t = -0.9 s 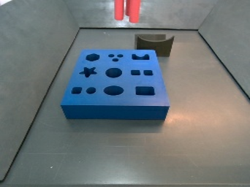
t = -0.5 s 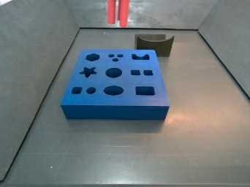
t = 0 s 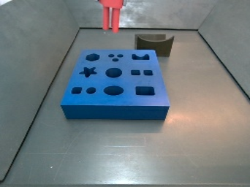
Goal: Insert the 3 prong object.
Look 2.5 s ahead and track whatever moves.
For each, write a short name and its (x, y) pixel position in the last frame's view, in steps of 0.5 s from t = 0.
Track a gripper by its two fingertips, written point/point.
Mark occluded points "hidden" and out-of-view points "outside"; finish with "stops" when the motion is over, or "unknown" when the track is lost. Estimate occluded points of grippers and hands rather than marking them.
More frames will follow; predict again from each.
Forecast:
red three-prong peg: (111, 7) (112, 14) (111, 24) (113, 33) (116, 42) (118, 50)
gripper: (119, 2)/outside (118, 11)/(104, 8) (116, 23)/(106, 19) (114, 31)/(105, 26) (122, 42)/(113, 37) (121, 54)/(113, 49)

